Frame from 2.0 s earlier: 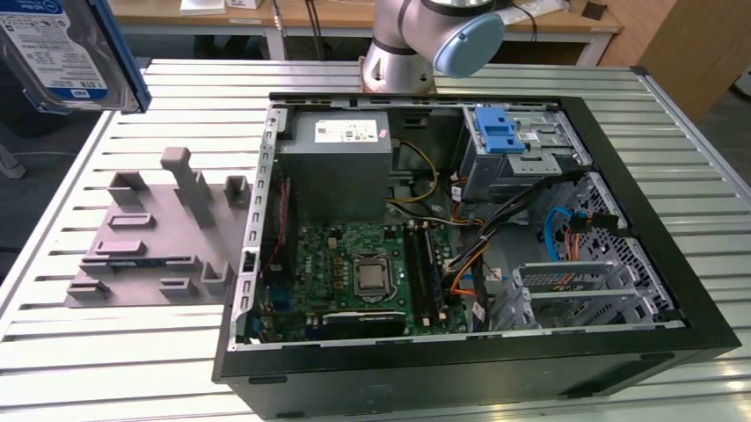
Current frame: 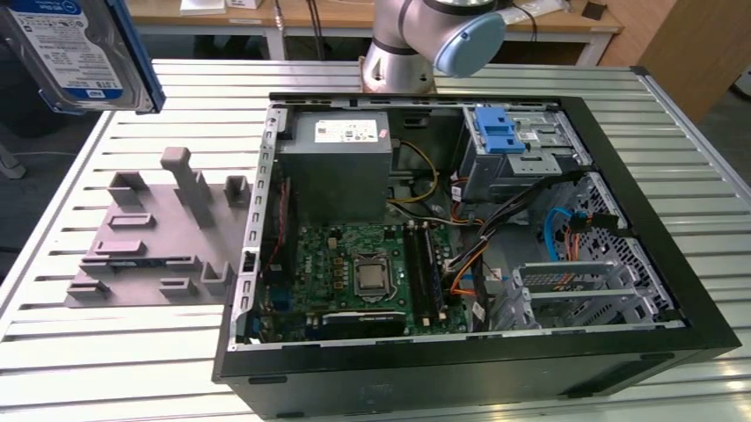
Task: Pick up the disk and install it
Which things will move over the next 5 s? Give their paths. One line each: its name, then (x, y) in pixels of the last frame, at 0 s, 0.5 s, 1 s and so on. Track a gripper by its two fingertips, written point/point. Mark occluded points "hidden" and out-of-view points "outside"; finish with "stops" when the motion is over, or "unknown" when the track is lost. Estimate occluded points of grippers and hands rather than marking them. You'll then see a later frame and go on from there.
hard disk in blue caddy: (73, 33) (77, 33) (80, 33) (83, 33) (86, 33) (91, 33) (96, 33) (100, 33) (104, 33) (110, 33) (113, 34)
gripper: outside/(10, 9) outside/(14, 9) outside/(18, 9) outside/(21, 9) outside/(25, 9) outside/(31, 9) outside/(37, 10) outside/(42, 10) outside/(48, 10) outside/(52, 11) outside/(56, 12)

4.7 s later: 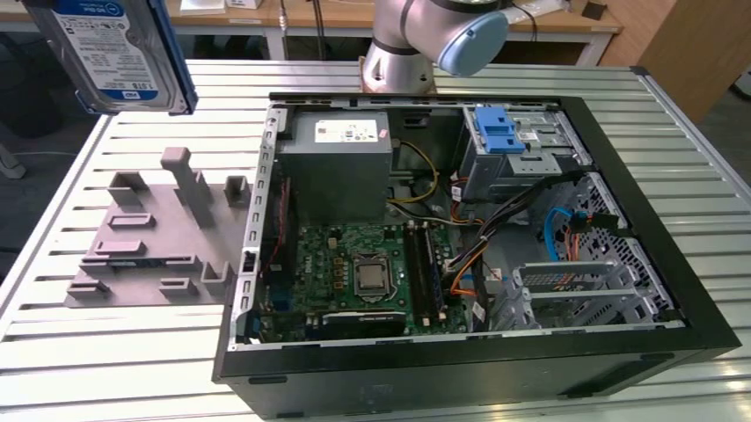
hard disk in blue caddy: (111, 34) (114, 35) (116, 35) (119, 35) (124, 36) (127, 36) (131, 36) (134, 37) (138, 38) (142, 38) (146, 38)
gripper: outside/(53, 11) outside/(57, 12) outside/(60, 12) outside/(64, 12) outside/(67, 13) outside/(71, 13) outside/(75, 13) outside/(80, 13) outside/(84, 14) (102, 0)/(88, 14) (107, 1)/(93, 15)

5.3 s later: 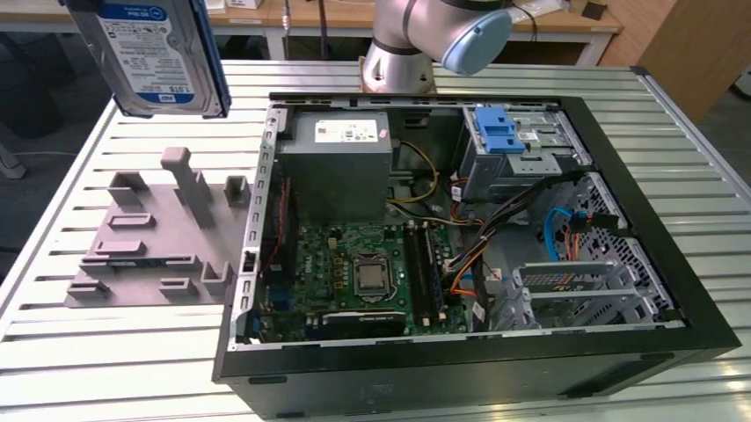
hard disk in blue caddy: (149, 38) (157, 38) (164, 39) (170, 39) (180, 39) (190, 40) (195, 43) (198, 47) (203, 49) (212, 50) (221, 50)
gripper: (112, 1)/(98, 15) (120, 1)/(108, 15) (127, 1)/(115, 15) (133, 1)/(121, 16) (142, 2)/(130, 16) (153, 2)/(142, 16) (158, 5)/(148, 19) (158, 10)/(146, 25) (166, 12)/(156, 27) (176, 13)/(166, 28) (183, 13)/(174, 28)

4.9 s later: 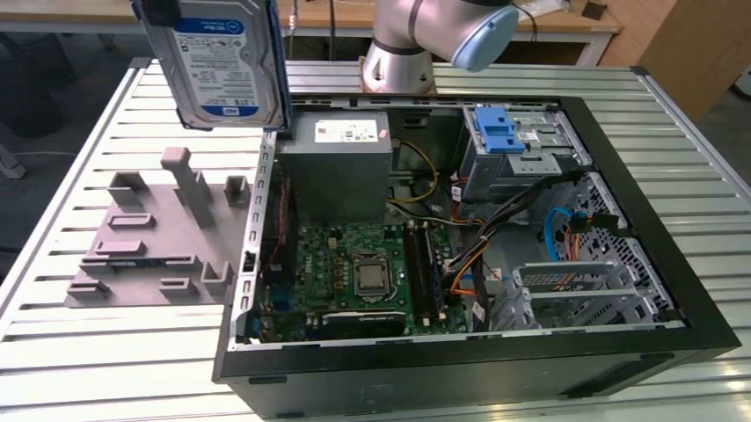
hard disk in blue caddy: (219, 50) (225, 50) (233, 51) (245, 51) (257, 52) (269, 53) (280, 54) (288, 56) (296, 57) (304, 58) (311, 59)
gripper: (182, 13)/(172, 28) (188, 14)/(179, 29) (196, 14)/(187, 29) (208, 15)/(200, 30) (225, 15)/(217, 30) (239, 16)/(232, 31) (244, 18)/(238, 33) (253, 19)/(247, 34) (260, 20)/(255, 35) (267, 21)/(262, 36) (275, 22)/(271, 37)

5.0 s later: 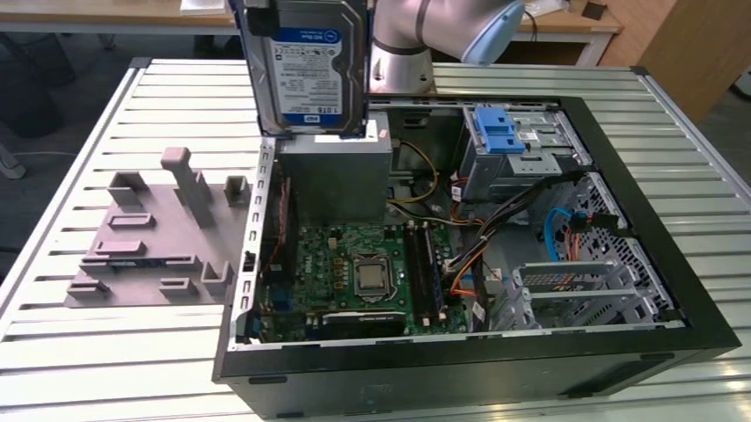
hard disk in blue caddy: (311, 59) (323, 59) (335, 60) (346, 61) (356, 61) (367, 62) (377, 63) (383, 69) (395, 73) (408, 77) (412, 81)
gripper: (275, 22)/(271, 37) (289, 22)/(285, 38) (299, 23)/(296, 39) (308, 24)/(305, 39) (319, 24)/(317, 40) (330, 25)/(329, 40) (341, 26)/(340, 42) (345, 33)/(344, 49) (357, 38)/(357, 55) (372, 41)/(372, 58) (376, 46)/(377, 63)

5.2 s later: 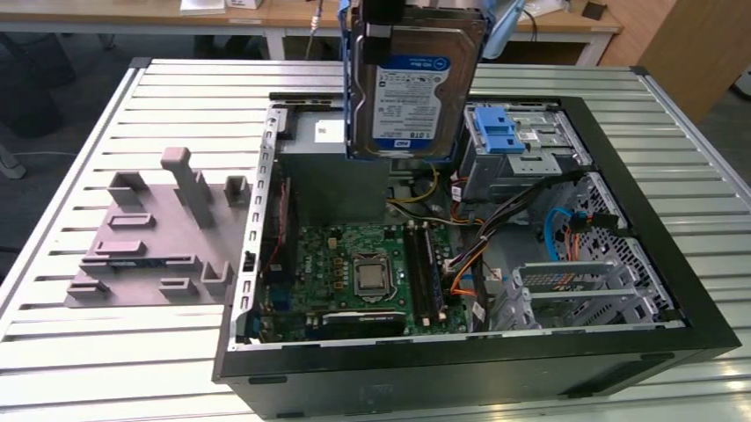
hard disk in blue caddy: (414, 82) (418, 82) (420, 82) (422, 82) (427, 83) (433, 84) (447, 86) (450, 94) (452, 99) stops
gripper: (377, 46)/(378, 63) (380, 47)/(382, 64) (382, 47)/(383, 64) (384, 47)/(385, 64) (387, 47)/(388, 64) (398, 48)/(400, 65) (410, 50)/(413, 67) (413, 59)/(416, 77) (415, 64)/(418, 82) stops

